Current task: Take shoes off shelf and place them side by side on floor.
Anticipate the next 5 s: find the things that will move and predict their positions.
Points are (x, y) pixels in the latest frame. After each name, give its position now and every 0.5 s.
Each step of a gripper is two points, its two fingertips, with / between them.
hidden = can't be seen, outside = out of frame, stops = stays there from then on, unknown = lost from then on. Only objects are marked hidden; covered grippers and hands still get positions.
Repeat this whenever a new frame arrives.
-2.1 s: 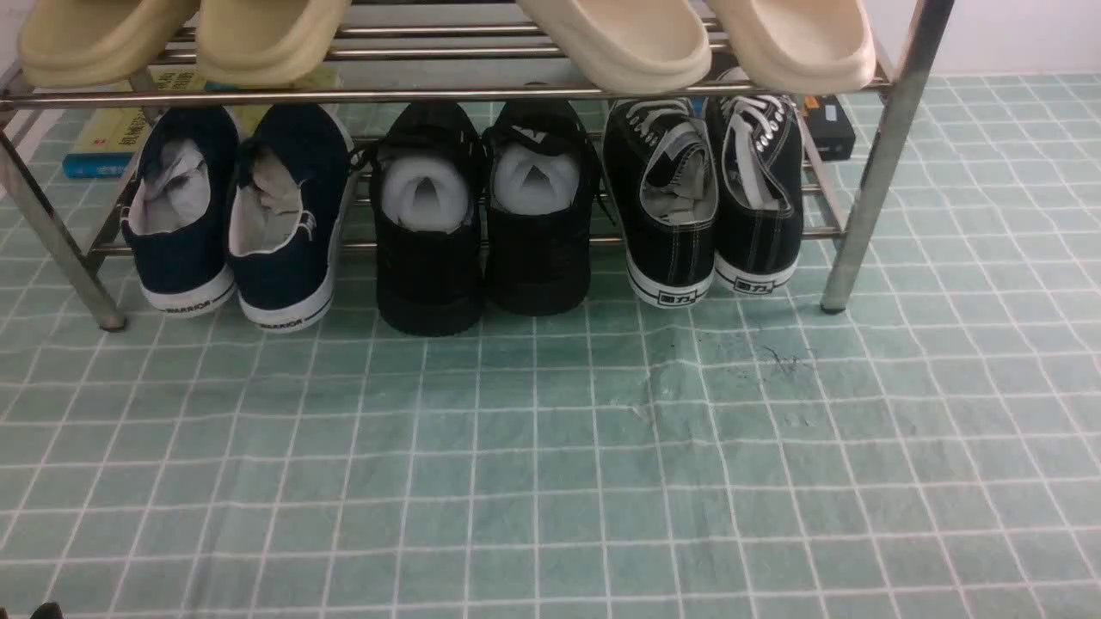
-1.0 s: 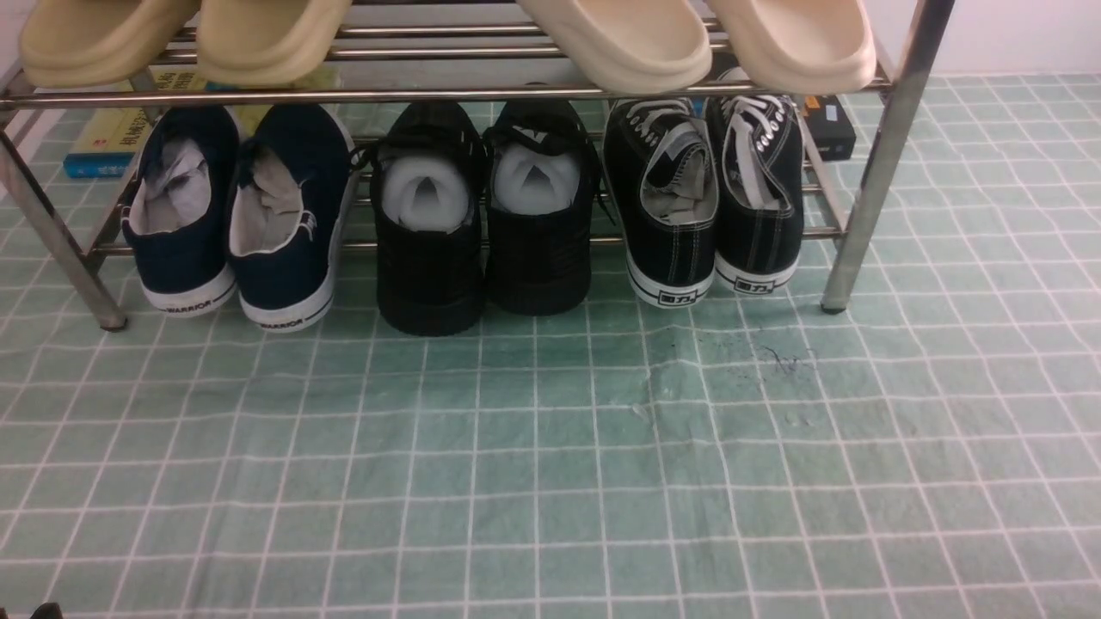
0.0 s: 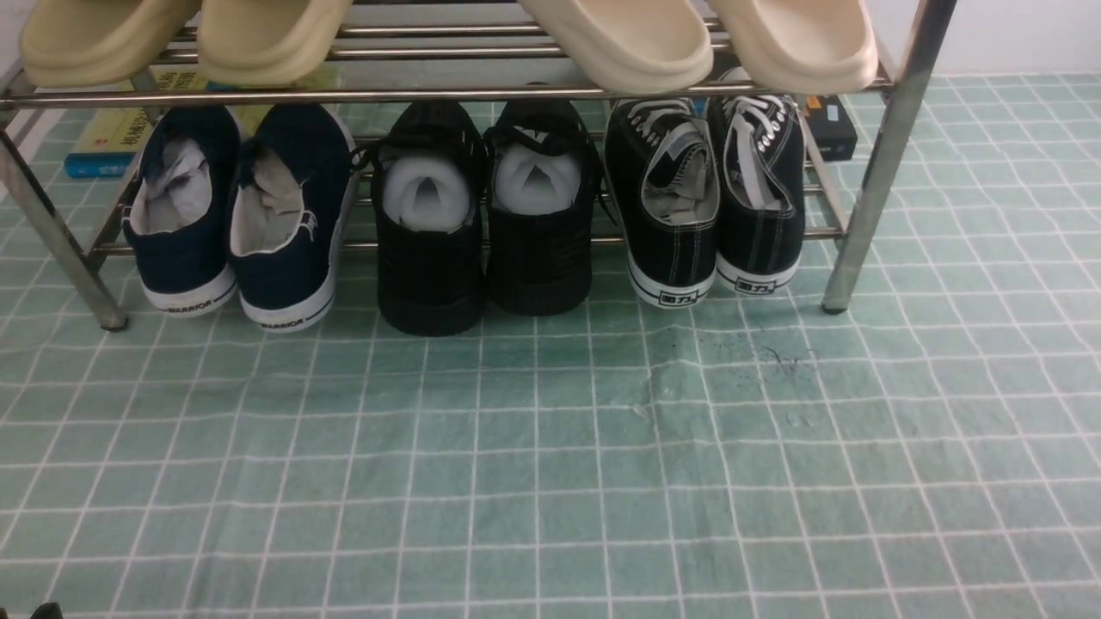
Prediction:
black canvas sneaker with white laces: (662, 198) (662, 198) (662, 198) (662, 198) (662, 198) (667, 209) (672, 219) (676, 230) (720, 274) (723, 437) (730, 494)
robot's right gripper: outside outside (890, 485)/(905, 484) (682, 291)/(735, 273) (619, 220)/(667, 199) (620, 232)/(664, 213) (644, 234)/(650, 231) (675, 221)/(678, 220) (715, 221)/(718, 220) (732, 461)/(736, 458) (748, 433)/(752, 429)

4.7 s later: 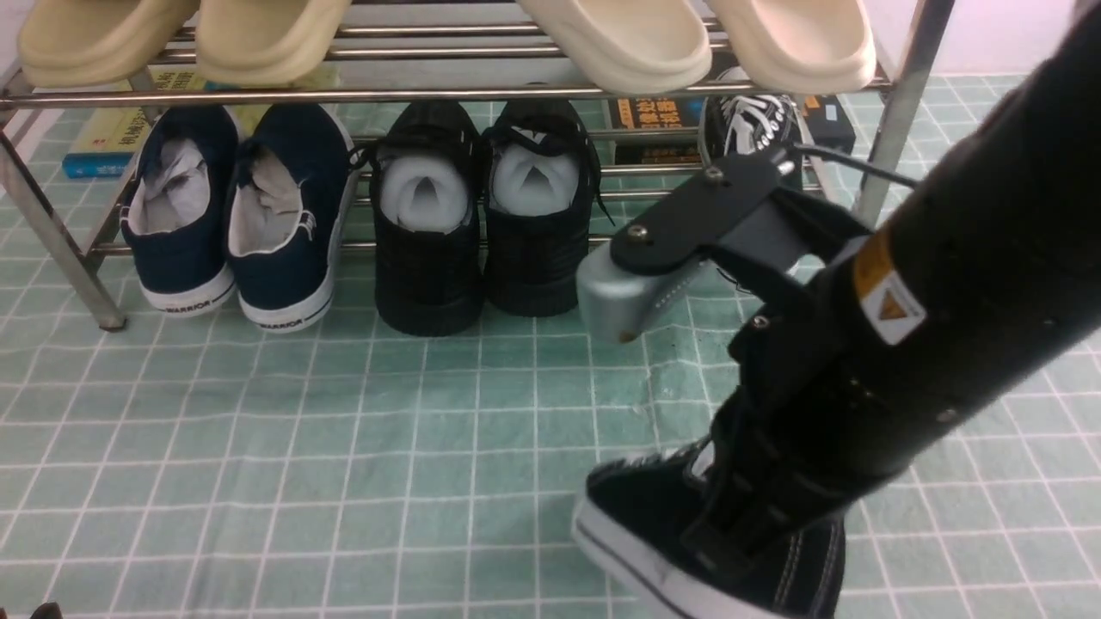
black canvas sneaker with white laces: (710, 542) (744, 462) (748, 435) (724, 451) (726, 404) (697, 439) (647, 484) (636, 492) stops
robot's right gripper: (726, 508)/(729, 504) (762, 408)/(766, 404) (729, 410)/(733, 407) (720, 477)/(724, 473) (727, 358)/(731, 354) (689, 420)/(693, 416) (617, 517)/(637, 499) (683, 416)/(696, 405) (883, 413)/(885, 412) (789, 311)/(830, 301) (761, 172)/(825, 167)

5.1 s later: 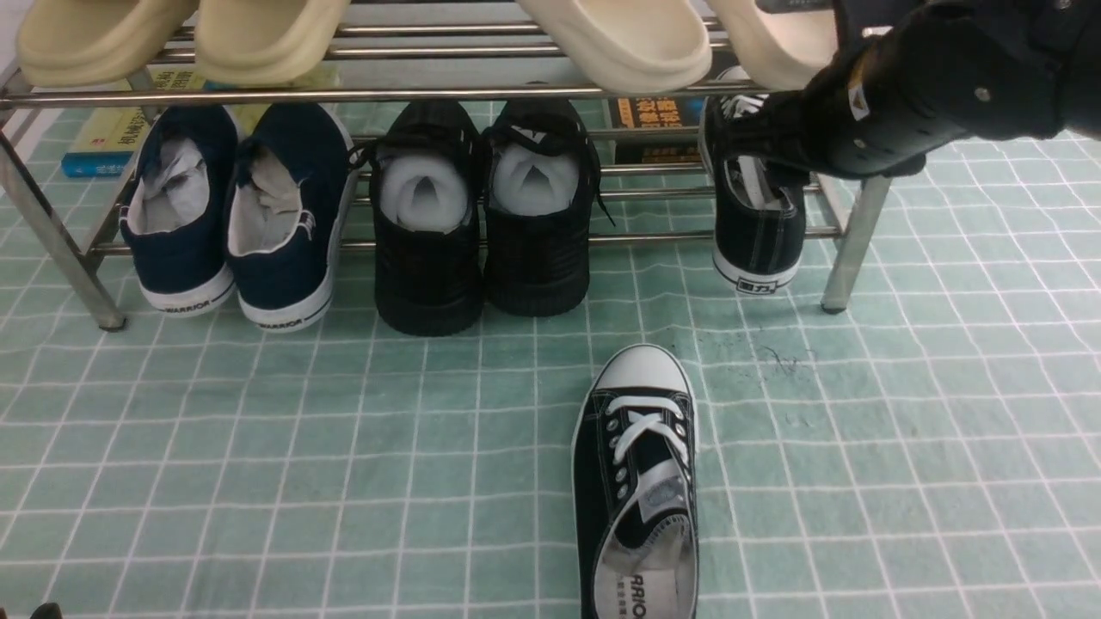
black canvas sneaker with white laces: (755, 189) (755, 189) (755, 189) (755, 193) (755, 189) (755, 189) (755, 189) (762, 200) (803, 244) (850, 346) (865, 406)
robot's right gripper: (769, 167)/(834, 163) (745, 209)/(805, 214) (752, 192)/(807, 212) (746, 206)/(805, 208) (757, 175)/(818, 177) (725, 202)/(782, 197) (705, 184)/(760, 173) (724, 201)/(734, 198) (774, 204)/(777, 203) (863, 316)/(867, 315) (864, 399)/(868, 398)

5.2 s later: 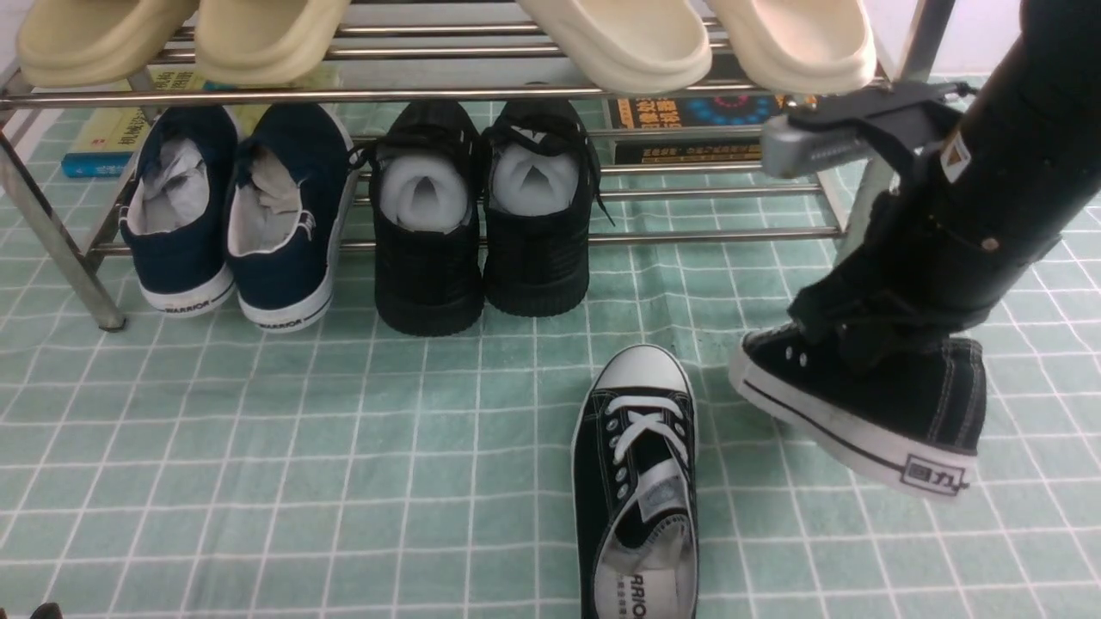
black canvas sneaker with white laces: (636, 492) (637, 489) (635, 490) (634, 493) (635, 493) (638, 492) (659, 492) stops
black canvas sneaker with white laces: (862, 407) (832, 423) (808, 492) (799, 467) (798, 393) (834, 379) (803, 386) (824, 393) (809, 425) (795, 458) (788, 473)
robot's right gripper: (856, 370)/(860, 369) (835, 429)/(839, 428) (748, 511)/(752, 509) (806, 442)/(812, 439) (815, 374)/(821, 371) (832, 361)/(837, 357) (826, 361)/(832, 357) (840, 368)/(846, 363) (795, 430)/(802, 426) (787, 544)/(803, 534) (788, 500)/(822, 475)

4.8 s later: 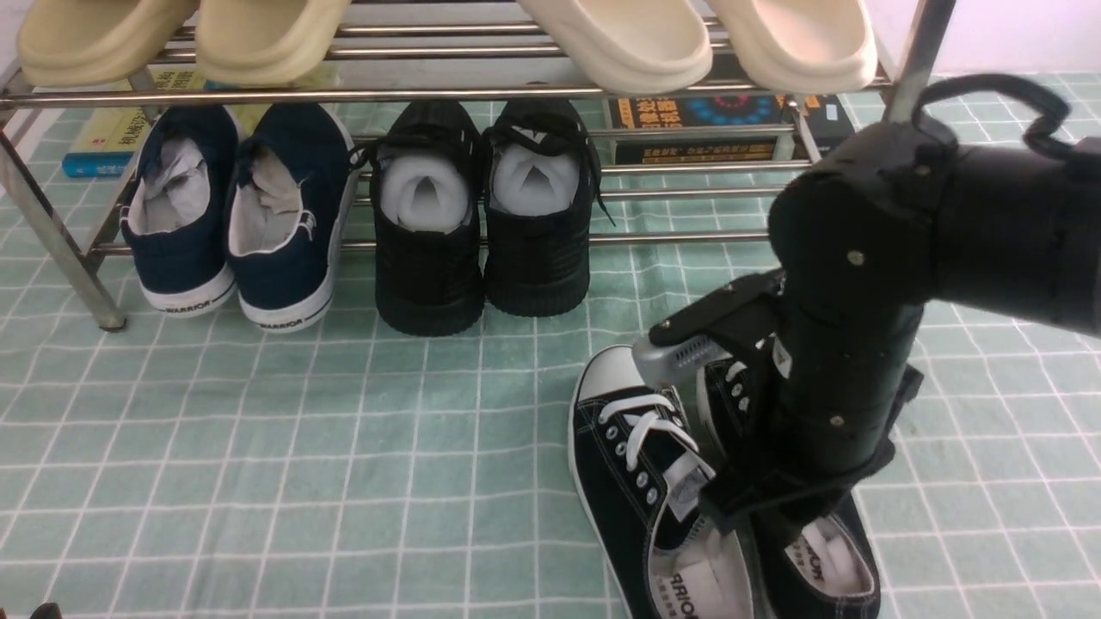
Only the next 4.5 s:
robot's right gripper: (776, 543)/(813, 518) (952, 388)/(958, 383) (1076, 470)/(1076, 470) (1007, 481)/(1008, 480) (1007, 480)/(1009, 478) (1056, 513)/(1060, 510) outside outside stops

